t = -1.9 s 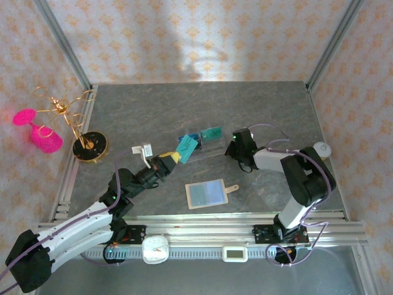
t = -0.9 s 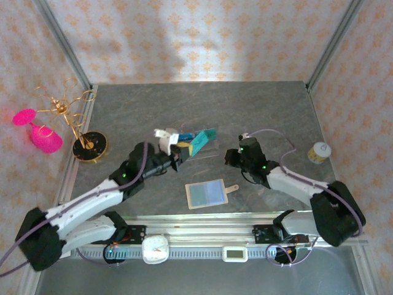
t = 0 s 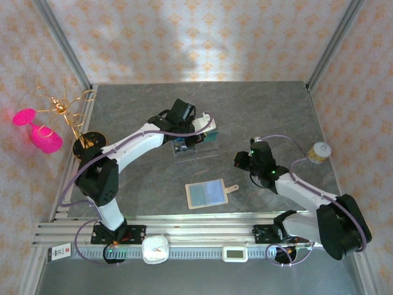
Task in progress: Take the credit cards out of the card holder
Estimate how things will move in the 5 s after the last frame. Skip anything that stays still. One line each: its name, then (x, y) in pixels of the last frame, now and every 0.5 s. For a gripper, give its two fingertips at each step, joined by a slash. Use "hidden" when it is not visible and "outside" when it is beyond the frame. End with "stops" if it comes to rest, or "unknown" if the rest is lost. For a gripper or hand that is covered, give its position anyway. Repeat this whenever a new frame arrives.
robot's left gripper: (205, 134)/(205, 134) (205, 130)/(205, 130) (206, 130)/(206, 130) (203, 131)/(203, 131) (200, 128)/(202, 132) (199, 124)/(202, 128) (184, 116)/(190, 119) (179, 128)/(186, 130) (173, 139)/(179, 141) (166, 155)/(172, 155) (177, 169)/(178, 169)
robot's right gripper: (237, 156)/(237, 156) (237, 154)/(237, 154) (236, 154)/(236, 154) (236, 154)/(236, 154) (231, 154)/(236, 156) (213, 143)/(216, 144) (204, 132)/(206, 132) (202, 129)/(206, 130) (196, 161)/(203, 160) (191, 198)/(199, 194) (198, 193)/(198, 193)

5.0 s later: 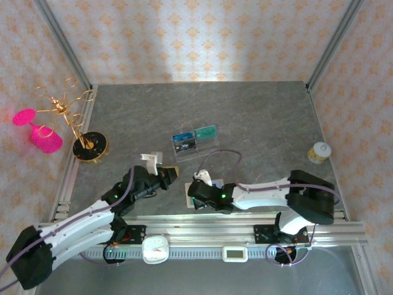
teal credit card: (198, 195) (194, 195) (193, 195) (193, 195) (192, 195) (193, 195) (195, 195) (199, 197) (199, 197) (200, 194) (205, 182)
robot's left gripper: (177, 168)/(178, 168) (195, 190)/(195, 190) (210, 192)/(210, 192) (188, 187)/(188, 187) (187, 196)/(187, 196) (185, 196)/(185, 196) (185, 196)/(185, 196) (188, 192)/(188, 192) (193, 195)/(193, 195) (193, 196)/(193, 196) (193, 185)/(195, 186)
robot's right gripper: (198, 193)/(198, 193) (199, 189)/(204, 188) (214, 185)/(219, 185) (196, 190)/(200, 190) (198, 193)/(201, 193) (197, 193)/(201, 193) (199, 192)/(199, 192) (206, 195)/(206, 195) (204, 194)/(208, 194) (207, 192)/(207, 192) (217, 185)/(217, 185)

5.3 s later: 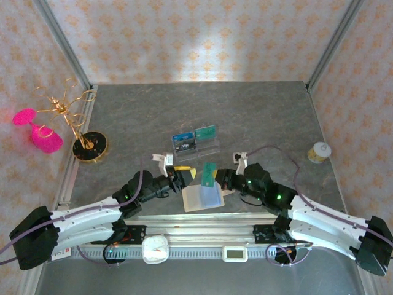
teal credit card: (209, 175) (202, 160) (195, 155) (198, 147) (208, 135) (209, 133) (207, 133) stops
robot's left gripper: (191, 168)/(195, 170) (188, 161)/(191, 163) (189, 159)/(190, 161) (189, 146)/(189, 146) (204, 139)/(204, 139) (208, 132)/(208, 132) (205, 130)/(205, 130) (207, 131)/(207, 131) (206, 130)/(206, 130) (204, 128)/(205, 132) (203, 113)/(208, 121)
robot's right gripper: (214, 172)/(214, 172) (209, 157)/(209, 157) (203, 154)/(203, 154) (218, 148)/(218, 148) (236, 157)/(236, 157) (241, 155)/(241, 155) (240, 154)/(240, 154) (240, 154)/(240, 154) (240, 154)/(240, 154) (239, 155)/(239, 155) (233, 154)/(241, 157)

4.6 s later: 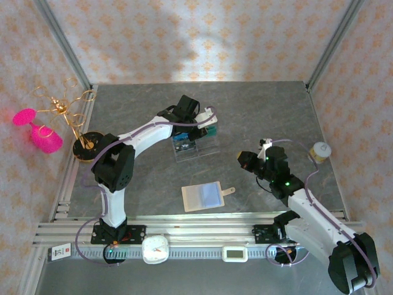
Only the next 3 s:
robot's left gripper: (204, 128)/(205, 131) (198, 108)/(208, 121) (119, 118)/(142, 115) (114, 142)/(135, 139) (105, 141)/(127, 134) stops
robot's right gripper: (239, 155)/(239, 155) (232, 152)/(243, 157) (246, 139)/(260, 148) (259, 137)/(275, 148) (277, 140)/(298, 151) (275, 134)/(295, 143) (274, 134)/(294, 143)

